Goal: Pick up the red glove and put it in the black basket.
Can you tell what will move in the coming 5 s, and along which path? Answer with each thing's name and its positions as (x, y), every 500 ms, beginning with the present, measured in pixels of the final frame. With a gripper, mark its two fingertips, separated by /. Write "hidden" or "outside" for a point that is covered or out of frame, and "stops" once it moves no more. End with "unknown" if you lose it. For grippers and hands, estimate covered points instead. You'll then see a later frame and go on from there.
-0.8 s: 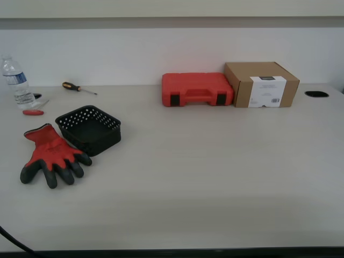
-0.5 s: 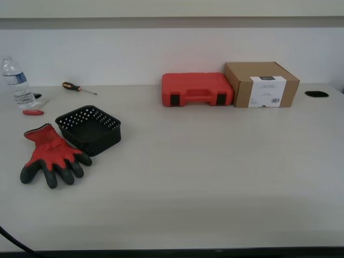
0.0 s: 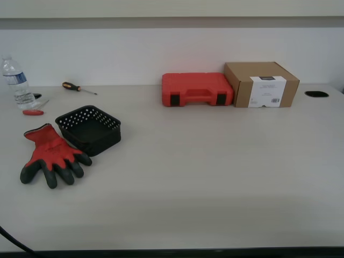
red and black glove: (55, 156) (55, 156) (55, 156) (55, 156) (55, 156) (55, 156) (55, 150) (63, 114) (81, 108) (90, 124) (90, 126)
robot's left gripper: outside outside (49, 72)/(49, 72) (47, 123)/(47, 123) (54, 139)/(54, 139) (45, 163)/(65, 162) (58, 161)/(59, 161) (52, 103)/(52, 103) (84, 97)/(84, 97) (92, 130)/(92, 130) (89, 129)/(98, 127)

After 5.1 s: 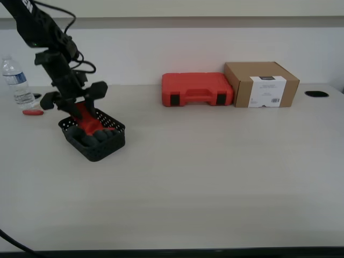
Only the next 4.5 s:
robot's left gripper: (87, 116)/(97, 114) outside outside stops

